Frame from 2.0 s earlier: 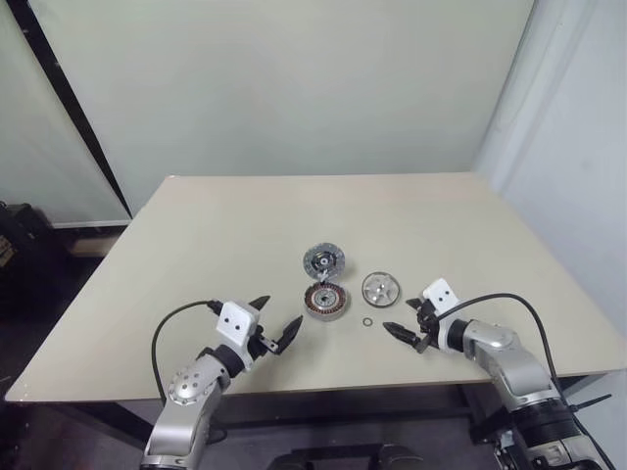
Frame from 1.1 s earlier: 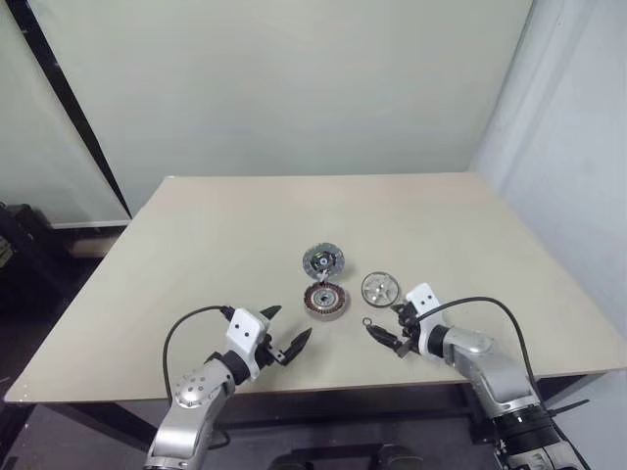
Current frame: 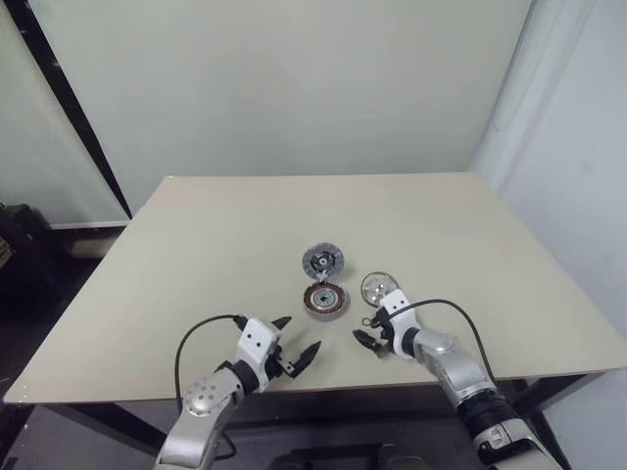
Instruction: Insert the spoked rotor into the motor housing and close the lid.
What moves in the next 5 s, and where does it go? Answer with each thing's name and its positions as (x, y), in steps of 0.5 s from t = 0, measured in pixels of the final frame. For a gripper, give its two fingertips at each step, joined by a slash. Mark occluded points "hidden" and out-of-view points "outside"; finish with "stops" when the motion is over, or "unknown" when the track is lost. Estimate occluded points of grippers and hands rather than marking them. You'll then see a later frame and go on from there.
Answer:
small dark ring washer: (367, 321) (367, 321) (347, 305) (326, 289) (322, 297) stops
left gripper: (292, 316)/(321, 341) (290, 318)/(319, 343) (277, 311)/(308, 334) (264, 305)/(296, 326) (250, 307)/(284, 329) stops
right gripper: (353, 331)/(373, 315) (364, 324)/(369, 319) (345, 307)/(349, 303) (325, 291)/(329, 287) (321, 299)/(325, 295) stops

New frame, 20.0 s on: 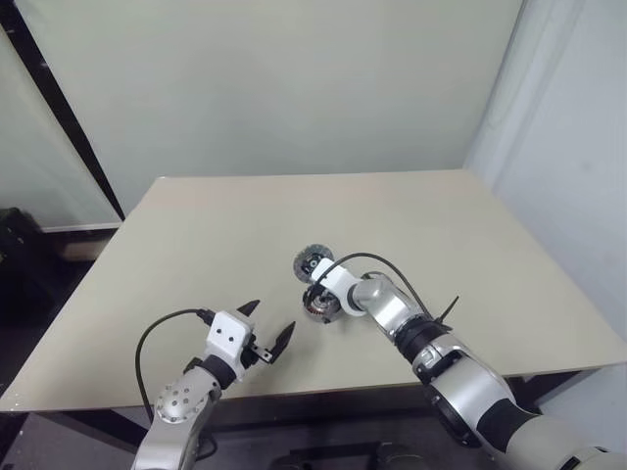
left gripper: (261, 300)/(295, 321) (260, 300)/(295, 321) (260, 300)/(295, 321) (259, 301)/(294, 321) (259, 301)/(294, 322) (258, 303)/(293, 324) (258, 304)/(293, 324) (258, 303)/(293, 324) (260, 301)/(295, 322) (258, 300)/(293, 320) (247, 298)/(283, 317)

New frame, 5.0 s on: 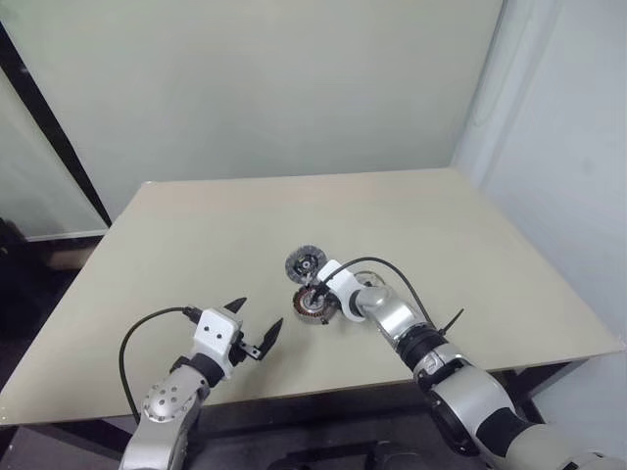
silver spoked rotor: (368, 288) (370, 288) (369, 288) (369, 288) (369, 288) (370, 288) (370, 288) (369, 288) (366, 287) (361, 277) (357, 266)
left gripper: (247, 298)/(283, 317) (246, 299)/(282, 318) (246, 299)/(282, 318) (248, 298)/(284, 318) (247, 301)/(283, 321) (249, 300)/(286, 320) (258, 297)/(293, 318) stops
right gripper: (312, 300)/(316, 296) (309, 302)/(312, 297) (311, 301)/(315, 296) (310, 303)/(313, 298) (307, 304)/(312, 299) (313, 286)/(317, 282) (362, 272)/(367, 270) (376, 283)/(383, 287) (374, 287)/(380, 291) (372, 280)/(377, 284) (369, 270)/(374, 274)

